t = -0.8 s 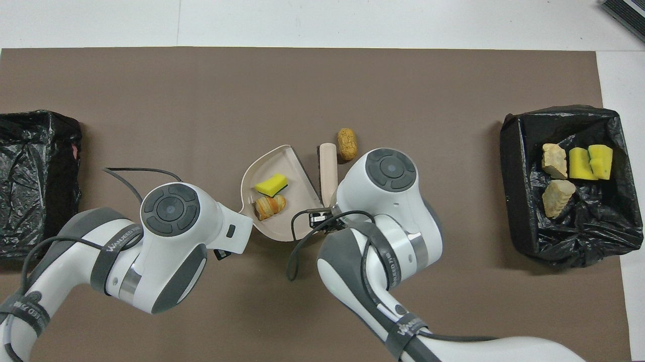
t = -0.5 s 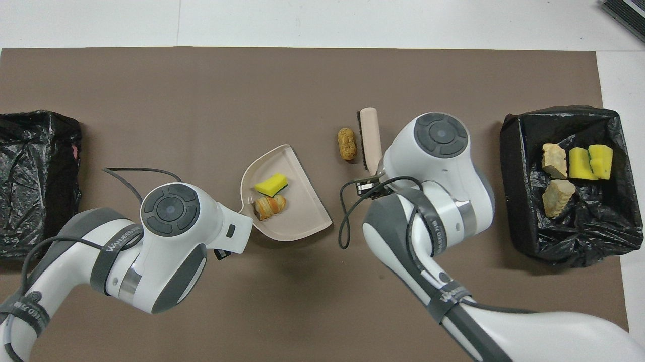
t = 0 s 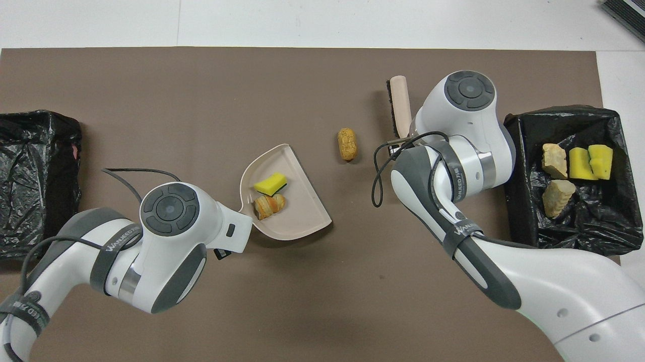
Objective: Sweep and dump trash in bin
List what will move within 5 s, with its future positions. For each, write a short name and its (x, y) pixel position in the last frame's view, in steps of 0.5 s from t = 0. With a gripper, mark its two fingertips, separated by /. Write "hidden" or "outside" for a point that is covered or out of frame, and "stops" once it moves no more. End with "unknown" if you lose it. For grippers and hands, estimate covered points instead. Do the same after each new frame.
beige dustpan: (279, 198) (279, 197) (278, 196) (277, 194) (269, 183) (201, 171) (116, 140) (25, 145) (1, 178) hidden hidden
beige hand brush: (407, 139) (347, 171) (303, 197) (297, 206) (325, 200) (360, 198) (336, 224) (299, 258) (290, 279) (294, 294) (294, 299)
brown oval nugget: (347, 144) (311, 154) (282, 164) (269, 167) (261, 155) (191, 143) (106, 110) hidden hidden hidden hidden
yellow sponge piece: (271, 185) (270, 184) (264, 185) (256, 187) (248, 176) (178, 168) (92, 140) hidden hidden hidden hidden
small striped croissant: (269, 206) (268, 206) (268, 205) (267, 203) (261, 192) (196, 182) (116, 156) hidden hidden hidden hidden
robot's left gripper: (220, 235)/(214, 223) (220, 235)/(214, 223) (220, 235)/(214, 223) (220, 235)/(213, 223) (217, 227)/(209, 216) (149, 226)/(138, 216) (61, 207)/(48, 196) outside outside outside outside
robot's right gripper: (413, 158)/(404, 159) (360, 181)/(350, 183) (309, 224)/(299, 226) (308, 231)/(298, 233) (339, 225)/(328, 227) (379, 220)/(367, 222) (358, 244)/(346, 245) (305, 282)/(293, 282) (294, 304)/(283, 304) (306, 324)/(295, 324) (304, 331)/(293, 331)

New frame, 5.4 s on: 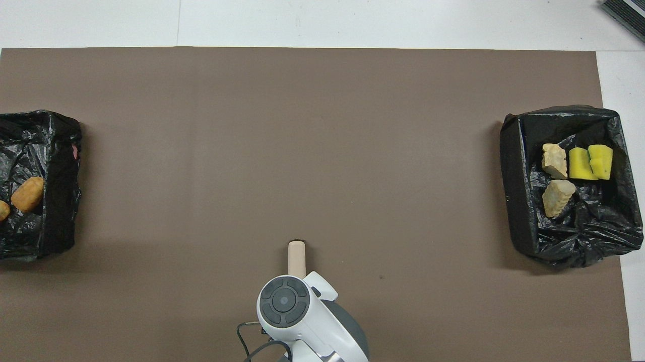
beige dustpan: hidden hidden (0, 123) (53, 101) (157, 87) (259, 107) (283, 122) (289, 130) (294, 134) stops
robot's left gripper: outside outside outside outside (136, 159)/(119, 153) (252, 174)/(237, 171) (280, 180)/(267, 178) (285, 183)/(272, 182) (296, 191)/(283, 190) (294, 180)/(257, 181) (230, 157)/(190, 161)
robot's right gripper: (304, 330)/(293, 330) (305, 317)/(280, 317) (326, 279)/(285, 273) (403, 233)/(360, 221) (508, 186)/(457, 174) (563, 173)/(508, 159) (577, 165)/(522, 152) (584, 163)/(529, 153) stops

